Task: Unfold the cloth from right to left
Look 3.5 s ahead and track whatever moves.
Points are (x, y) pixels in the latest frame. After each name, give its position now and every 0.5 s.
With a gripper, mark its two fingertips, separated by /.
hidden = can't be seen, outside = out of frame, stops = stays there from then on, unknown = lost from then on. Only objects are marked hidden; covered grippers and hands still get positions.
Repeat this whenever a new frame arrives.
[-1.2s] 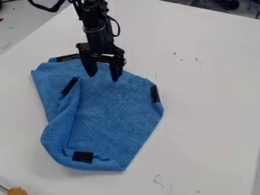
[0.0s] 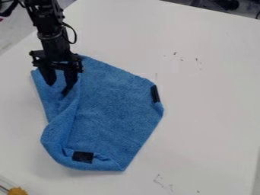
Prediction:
blue cloth with black tape tabs: (97, 113) (97, 113) (97, 113) (97, 113) (96, 113) (88, 114) (77, 117) (76, 118)
black robot gripper: (51, 85)/(70, 87) (53, 89)/(71, 90) (55, 91)/(71, 92) (59, 92)/(68, 93) (52, 89)/(56, 90) outside outside outside

